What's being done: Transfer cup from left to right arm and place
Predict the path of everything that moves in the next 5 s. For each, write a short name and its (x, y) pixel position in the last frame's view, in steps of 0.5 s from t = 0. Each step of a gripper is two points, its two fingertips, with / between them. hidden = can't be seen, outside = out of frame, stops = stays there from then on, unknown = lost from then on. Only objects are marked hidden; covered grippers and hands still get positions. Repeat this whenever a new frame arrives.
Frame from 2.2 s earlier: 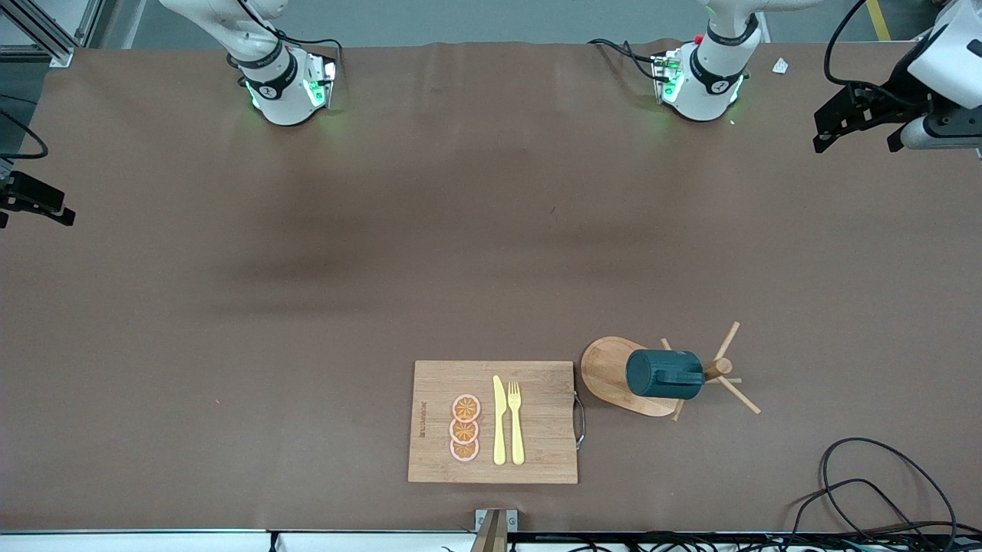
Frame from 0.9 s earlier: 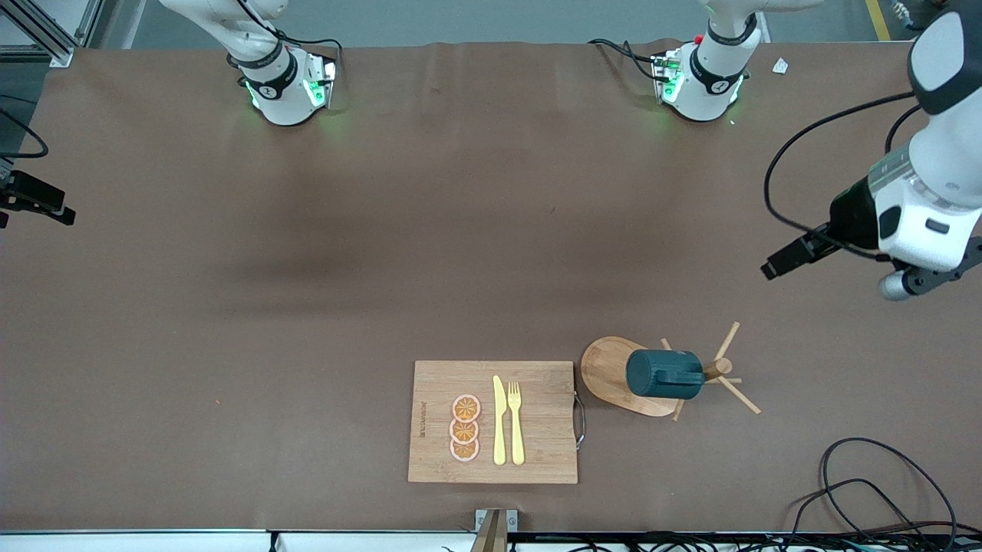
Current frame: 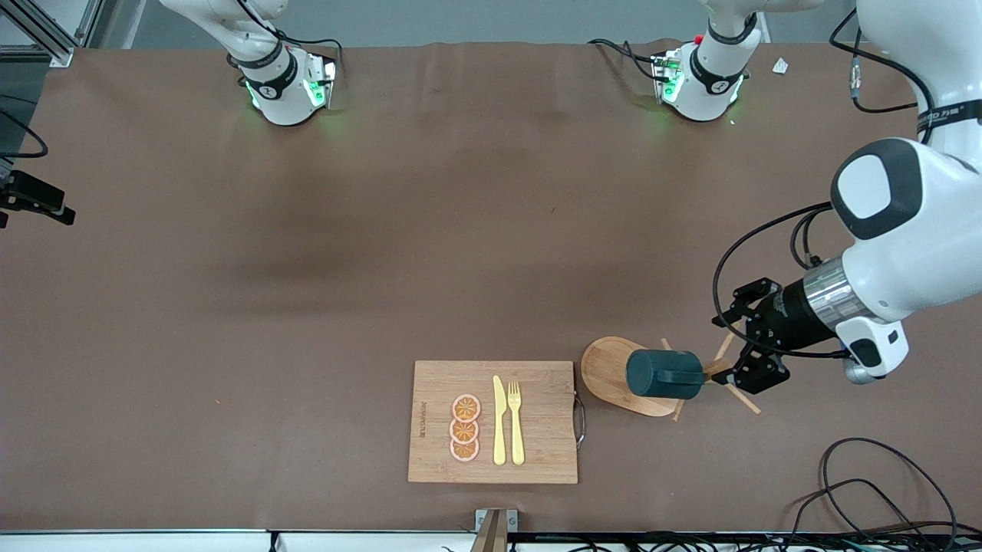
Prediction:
dark teal cup: (664, 374) (664, 374) (664, 374) (664, 374) (664, 374) (663, 375) (649, 369) (575, 323) (503, 301) (447, 288) (423, 279)
robot's left gripper: (718, 378)/(718, 325) (700, 398)/(695, 345) (686, 398)/(681, 346) (670, 395)/(668, 344) (667, 401)/(664, 350) (665, 400)/(662, 353) (656, 398)/(654, 354) (568, 343)/(584, 305) (459, 295)/(497, 280) (426, 286)/(466, 282) (405, 273)/(441, 276)

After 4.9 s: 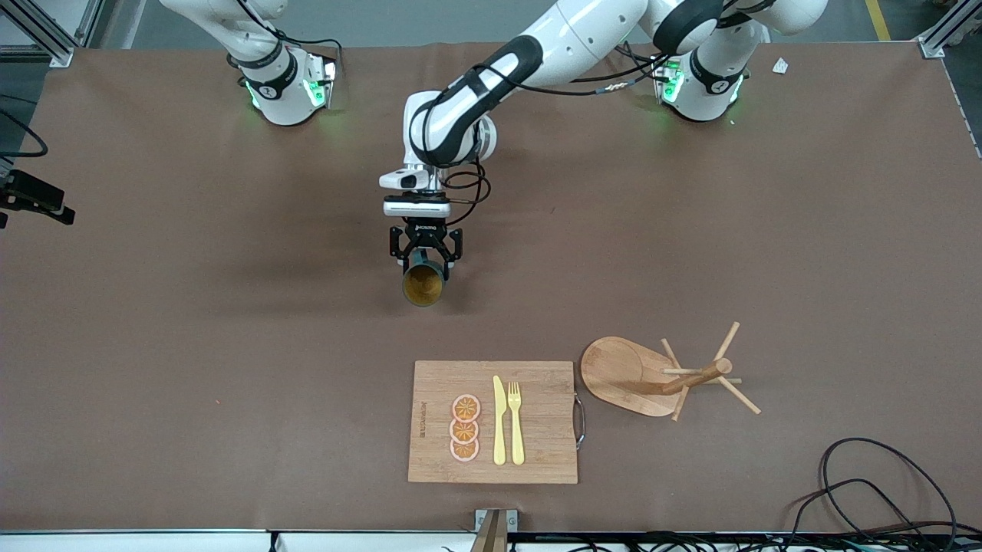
dark teal cup: (424, 281) (418, 268) (436, 266) stops
robot's left gripper: (407, 276)/(443, 278) (403, 269)/(438, 269) (421, 269)/(455, 263) (422, 268)/(460, 262) (415, 240)/(454, 231) (397, 184)/(439, 171) (454, 194)/(502, 169) (608, 238)/(660, 209) (756, 231)/(821, 215) (823, 173)/(893, 174) (816, 167)/(885, 168)
robot's right gripper: (7, 222)/(70, 219) (6, 222)/(69, 219) (11, 223)/(73, 219) (22, 219)/(83, 215) (28, 220)/(88, 215) (76, 227)/(133, 218) (183, 242)/(236, 233) (276, 239)/(323, 234) (352, 245)/(396, 243) (382, 251)/(425, 251) (390, 259)/(432, 259)

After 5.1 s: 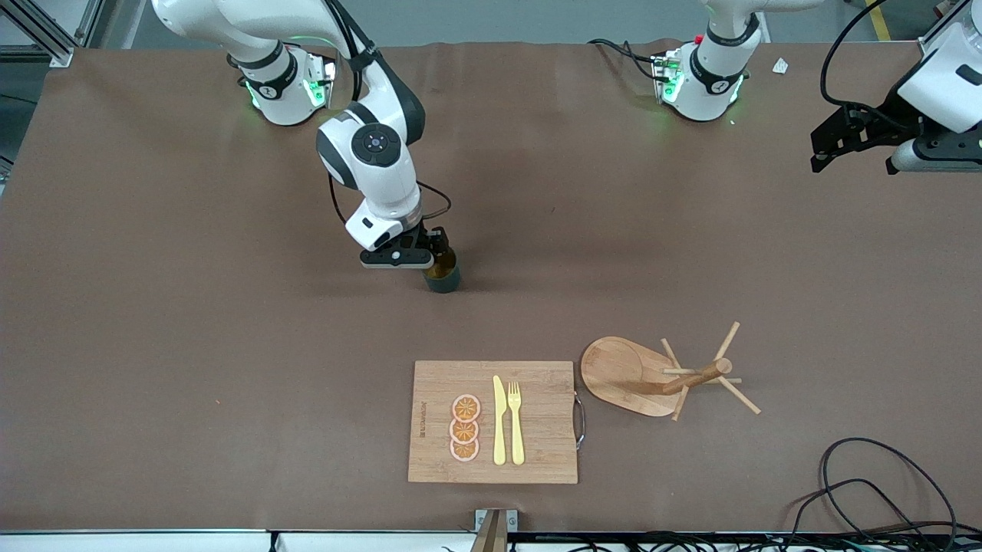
dark teal cup: (440, 267) (440, 267) (440, 267) (440, 270) (429, 277) (400, 282) (345, 280) (267, 275) (240, 263) (228, 257) (218, 257)
robot's right gripper: (391, 260)/(433, 259) (400, 267)/(436, 268) (410, 272)/(430, 272) (416, 273)/(425, 273) (418, 275)/(420, 275) (374, 288)/(376, 288) (349, 285)/(351, 284) (258, 289)/(259, 287) (228, 276)/(228, 274) (221, 272)/(221, 270) (205, 272)/(206, 270)

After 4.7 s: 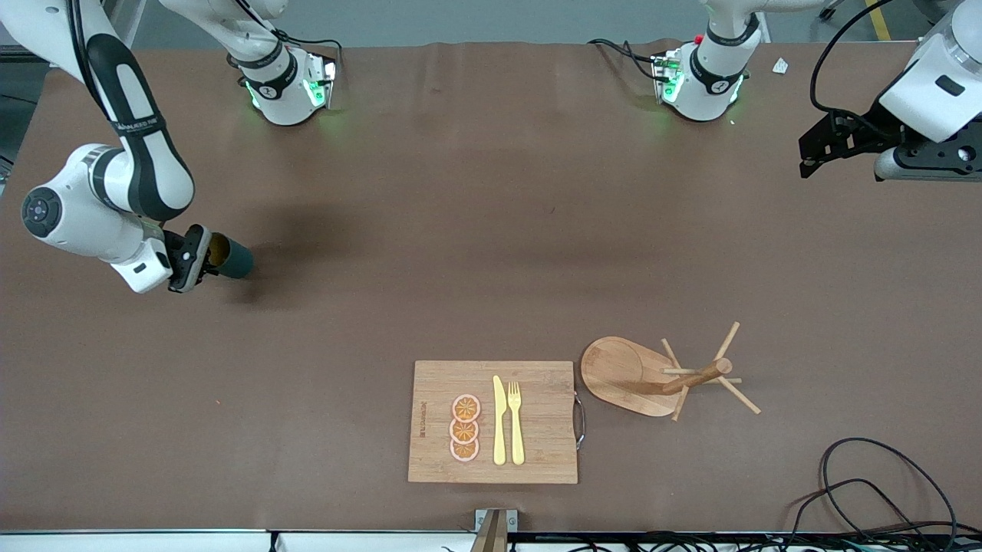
dark teal cup: (224, 256) (213, 258) (201, 268) stops
robot's right gripper: (212, 272)/(213, 270) (198, 274)/(199, 272) (185, 283)/(186, 281) (185, 284)/(186, 283) (177, 293)/(192, 272) (156, 300)/(179, 263) (87, 302)/(123, 263) (55, 272)/(101, 244) (44, 224)/(96, 207) (80, 203)/(133, 198) (60, 199)/(116, 198)

